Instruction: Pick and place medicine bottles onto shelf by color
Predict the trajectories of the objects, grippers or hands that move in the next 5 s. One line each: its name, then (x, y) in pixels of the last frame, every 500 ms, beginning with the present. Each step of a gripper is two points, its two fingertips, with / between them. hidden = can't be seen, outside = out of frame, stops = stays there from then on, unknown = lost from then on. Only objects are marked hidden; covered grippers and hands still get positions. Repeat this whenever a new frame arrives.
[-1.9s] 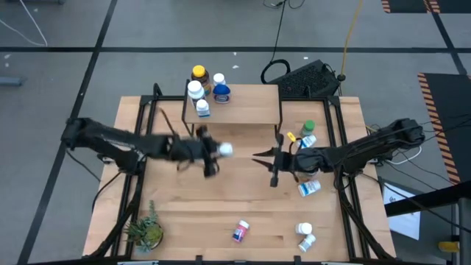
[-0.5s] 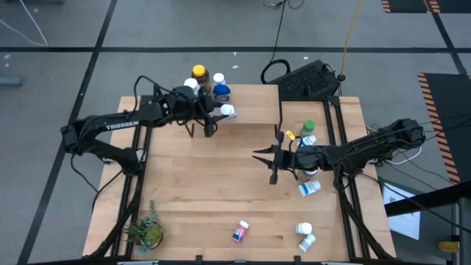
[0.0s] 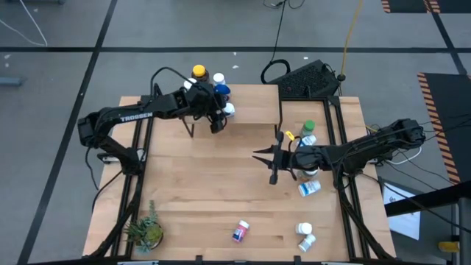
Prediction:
robot's left gripper: (227, 105)/(229, 113) (223, 104)/(226, 113) (217, 96)/(222, 111) (211, 98)/(217, 113) (203, 92)/(212, 106) (196, 96)/(207, 107) (193, 98)/(207, 106) (189, 102)/(204, 107) (183, 107)/(198, 112) (178, 110)/(193, 114) (187, 107)/(202, 110)
robot's right gripper: (253, 155)/(253, 152) (253, 156)/(253, 152) (253, 157)/(253, 154) (253, 157)/(253, 154) (253, 157)/(253, 154) (253, 157)/(253, 154) (285, 117)/(288, 115) (265, 140)/(267, 137) stops

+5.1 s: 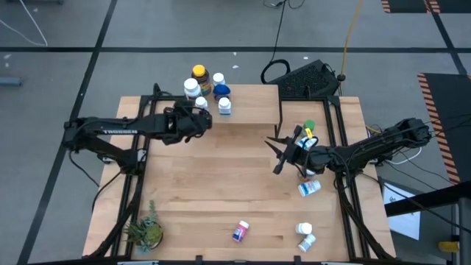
robot's left gripper: (189, 106)/(203, 108) (193, 106)/(207, 108) (187, 107)/(202, 110) (189, 111)/(204, 116) (180, 109)/(195, 118) (174, 112)/(188, 121) (172, 115)/(186, 125) (172, 115)/(186, 124) (177, 119)/(191, 129) (197, 131)/(208, 144) (226, 170)/(232, 185)
robot's right gripper: (265, 140)/(266, 137) (265, 140)/(267, 137) (265, 140)/(267, 137) (265, 140)/(266, 137) (249, 145)/(251, 143) (232, 122)/(232, 122) (232, 109)/(232, 109) (230, 105)/(230, 105) (236, 117)/(236, 117) (252, 162)/(254, 156) (258, 212)/(255, 201)

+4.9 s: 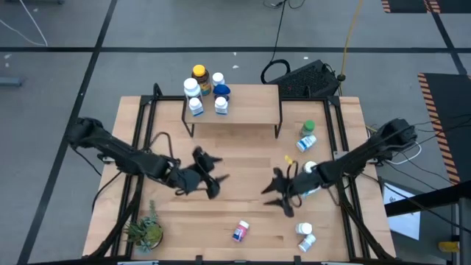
pink bottle with white cap: (241, 231) (241, 231) (239, 231) (238, 231) (237, 230) (239, 228) (245, 216) (251, 197) (255, 191) stops
robot's left gripper: (223, 159)/(229, 174) (223, 188)/(230, 201) (217, 206)/(224, 218) (219, 202)/(226, 215) (227, 208)/(231, 225) (225, 210)/(228, 229) (234, 219)/(235, 238) (243, 203)/(247, 220) (251, 191)/(253, 206) (252, 181)/(256, 197) (255, 187)/(257, 195)
robot's right gripper: (262, 204)/(260, 194) (247, 235)/(240, 223) (244, 237)/(237, 226) (242, 232)/(237, 225) (242, 227)/(238, 219) (242, 228)/(238, 220) (248, 218)/(244, 210) (255, 197)/(253, 188) stops

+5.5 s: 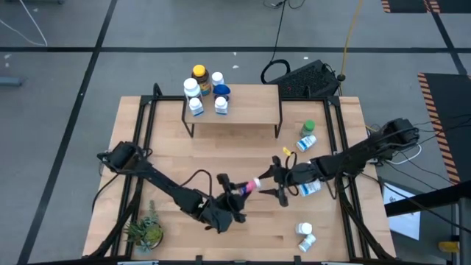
pink bottle with white cap: (250, 186) (255, 183) (263, 184) (271, 170) (271, 170) (269, 168) (266, 166) (262, 155) (253, 103) (241, 85) (241, 87)
robot's left gripper: (249, 181)/(252, 188) (254, 178)/(258, 187) (259, 179)/(263, 188) (269, 164)/(273, 173) (270, 164)/(274, 174) (272, 163)/(276, 176) (259, 153)/(268, 172) (221, 151)/(230, 163) (217, 153)/(223, 160) (218, 150)/(223, 157) (219, 145)/(223, 153)
robot's right gripper: (259, 193)/(257, 180) (268, 174)/(267, 160) (293, 175)/(286, 160) (284, 177)/(278, 161) (282, 174)/(279, 163) (274, 177)/(271, 168) (266, 167)/(266, 158) (261, 161)/(262, 152) (251, 101)/(254, 93) (236, 85)/(239, 79) (237, 86)/(240, 77)

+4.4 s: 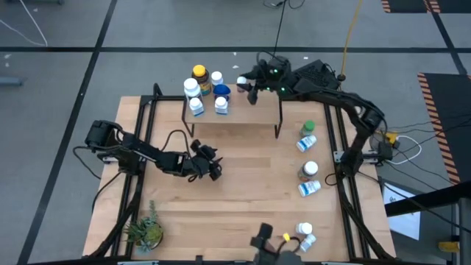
green bottle with green cap: (307, 130) (307, 130) (307, 130) (307, 130) (307, 130) (307, 129) (305, 130) (300, 130) (293, 123) (294, 119) (297, 112)
robot's left gripper: (218, 150)/(223, 157) (218, 146)/(223, 154) (216, 144)/(220, 152) (220, 135)/(224, 143) (216, 138)/(220, 146) (215, 138)/(220, 145) (215, 138)/(220, 145) (215, 138)/(220, 145) (215, 138)/(220, 145) (216, 139)/(220, 146) (217, 142)/(223, 148)
robot's right gripper: (237, 84)/(240, 77) (237, 86)/(240, 78) (242, 83)/(246, 73) (263, 131)/(267, 119) (297, 131)/(305, 122) (311, 129)/(320, 121) (303, 126)/(311, 119) (301, 129)/(309, 122) (292, 126)/(299, 119) (294, 129)/(301, 123) (296, 118)/(302, 113)

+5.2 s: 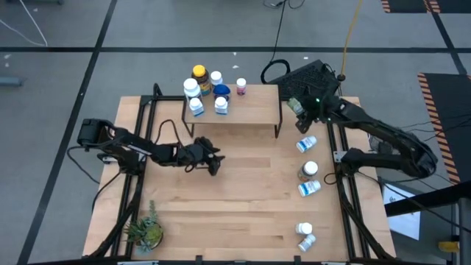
green bottle with green cap: (297, 107) (283, 130) (268, 159) (253, 160) (242, 160) (240, 156) (241, 153) (242, 151) (243, 149) (246, 155) (251, 163)
robot's left gripper: (221, 150)/(225, 156) (228, 159)/(231, 167) (247, 161)/(250, 171) (232, 151)/(239, 165) (232, 151)/(239, 166) (236, 151)/(241, 167) (238, 143)/(245, 156) (240, 147)/(244, 156) (240, 143)/(244, 154) (242, 151)/(245, 165) (247, 159)/(250, 173)
robot's right gripper: (296, 115)/(302, 109) (281, 139)/(282, 130) (267, 166)/(265, 155) (254, 162)/(254, 151) (244, 165)/(243, 155) (241, 156)/(242, 146) (242, 156)/(242, 145) (243, 157)/(243, 145) (253, 155)/(255, 140) (268, 158)/(262, 144) (261, 169)/(253, 155)

